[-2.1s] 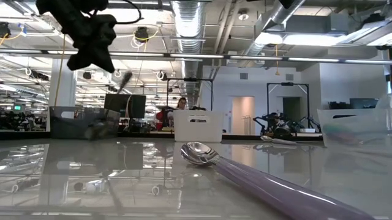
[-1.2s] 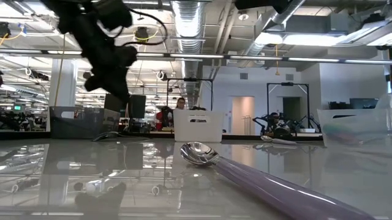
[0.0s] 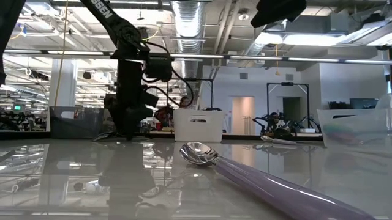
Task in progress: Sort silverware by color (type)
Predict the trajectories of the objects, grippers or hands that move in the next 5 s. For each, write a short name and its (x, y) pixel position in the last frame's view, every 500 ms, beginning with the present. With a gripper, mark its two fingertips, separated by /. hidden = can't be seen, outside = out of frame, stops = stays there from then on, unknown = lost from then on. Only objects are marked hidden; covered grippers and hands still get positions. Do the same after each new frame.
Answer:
black spoon: (120, 136) (123, 136) (137, 91) (149, 53) (155, 44) (156, 39) (153, 33) (146, 20) (139, 7) (141, 4) (145, 3)
robot's left gripper: (120, 136)/(126, 141) (119, 142)/(120, 143) (133, 108)/(133, 108) (157, 52)/(157, 52) (163, 45)/(163, 45) (164, 39)/(164, 39) (172, 36)/(171, 32) (182, 21)/(182, 15) outside outside outside
robot's right gripper: (260, 8)/(254, 23) (262, 3)/(256, 21) outside/(259, 10) outside (217, 8)/(214, 11) (216, 19)/(214, 20) (217, 18)/(216, 18) outside outside outside outside

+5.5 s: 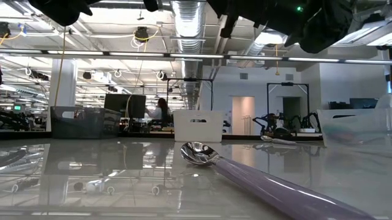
black spoon: (149, 1) (135, 32) (103, 74) (89, 100) (87, 112) hidden hidden hidden hidden hidden hidden
purple-handled spoon: (279, 141) (279, 141) (279, 141) (279, 141) (279, 141) (279, 141) (279, 141) (279, 141) (272, 141) stops
robot's left gripper: outside (153, 35)/(153, 35) (97, 82)/(97, 82) (81, 104)/(81, 104) (75, 113)/(75, 113) (84, 97)/(86, 98) (140, 75)/(142, 73) (183, 56)/(181, 54) (171, 63)/(168, 61) (149, 40)/(147, 37) (142, 46)/(140, 42)
robot's right gripper: outside (187, 10)/(187, 29) (188, 20)/(187, 39) (191, 16)/(188, 36) (194, 34)/(191, 50) (193, 40)/(191, 55) (257, 62)/(256, 71) (270, 112)/(279, 112) (271, 141)/(281, 138) (262, 135)/(273, 133) (264, 149)/(269, 148)

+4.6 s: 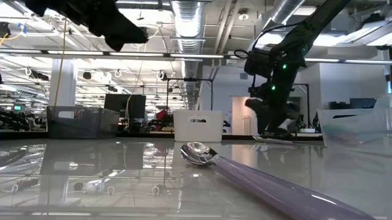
purple-handled spoon: (273, 140) (270, 140) (252, 121) (231, 97) (210, 84) (197, 105) hidden hidden hidden hidden hidden
robot's left gripper: (147, 39)/(145, 35) (142, 46)/(139, 41) (141, 45)/(138, 40) (141, 44)/(138, 40) (143, 45)/(141, 41) (139, 49)/(136, 45) (138, 50)/(136, 46) (138, 51)/(135, 47) (111, 65)/(108, 58) outside outside
robot's right gripper: (259, 135)/(269, 134) (266, 148)/(268, 148) (261, 113)/(261, 113) (239, 82)/(239, 82) (202, 78)/(202, 78) (193, 106)/(193, 106) (194, 103)/(200, 107) (211, 53)/(215, 65) outside outside outside

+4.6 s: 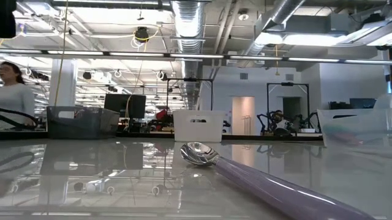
robot's left gripper: (1, 17)/outside outside outside outside outside outside (266, 0)/outside (265, 1)/outside (261, 2)/outside outside outside
robot's right gripper: outside outside outside outside outside outside outside outside (355, 61)/(356, 61) (368, 97)/(369, 97) (373, 99)/(374, 98)

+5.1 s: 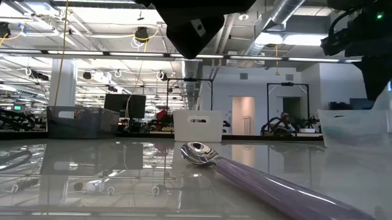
silver spoon: (300, 142) (300, 142) (300, 142) (300, 142) (300, 142) (300, 142) (298, 143) (298, 143) (298, 143) (298, 143) (288, 116)
robot's left gripper: outside (248, 4)/outside (250, 23)/(249, 14) (260, 20)/(260, 11) (244, 37)/(242, 30) (240, 47)/(238, 42) (241, 46)/(238, 40) (240, 35)/(238, 29) (234, 10)/(229, 1) (236, 26)/(233, 19) (244, 40)/(243, 34)
robot's right gripper: (376, 99)/(377, 98) (369, 76)/(369, 76) (373, 35)/(360, 49) (315, 84)/(316, 84) (312, 129)/(314, 127) (314, 150)/(314, 147) (308, 139)/(308, 139) (290, 87)/(290, 87) (301, 126)/(301, 124) (307, 152)/(305, 149) (295, 131)/(295, 131)

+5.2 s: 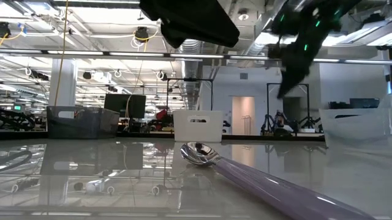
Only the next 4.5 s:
silver spoon: (282, 98) (298, 71) (295, 57) (259, 69) (234, 85) (235, 90) (236, 94) (246, 89) (261, 78) (274, 68)
robot's left gripper: (238, 39)/(239, 36) (245, 24)/(245, 17) (228, 36)/(230, 26) (213, 65)/(218, 55) (194, 84)/(201, 72) (176, 73)/(182, 58) (169, 66)/(176, 51) (197, 83)/(202, 71) (241, 56)/(243, 44) (266, 44)/(270, 29)
robot's right gripper: (278, 100)/(278, 100) (265, 38)/(264, 39) (302, 52)/(300, 52) (255, 77)/(254, 77) (238, 92)/(237, 91) (234, 89)/(233, 88) (245, 100)/(244, 100) (275, 77)/(273, 77) (278, 54)/(276, 53) (277, 72)/(275, 72)

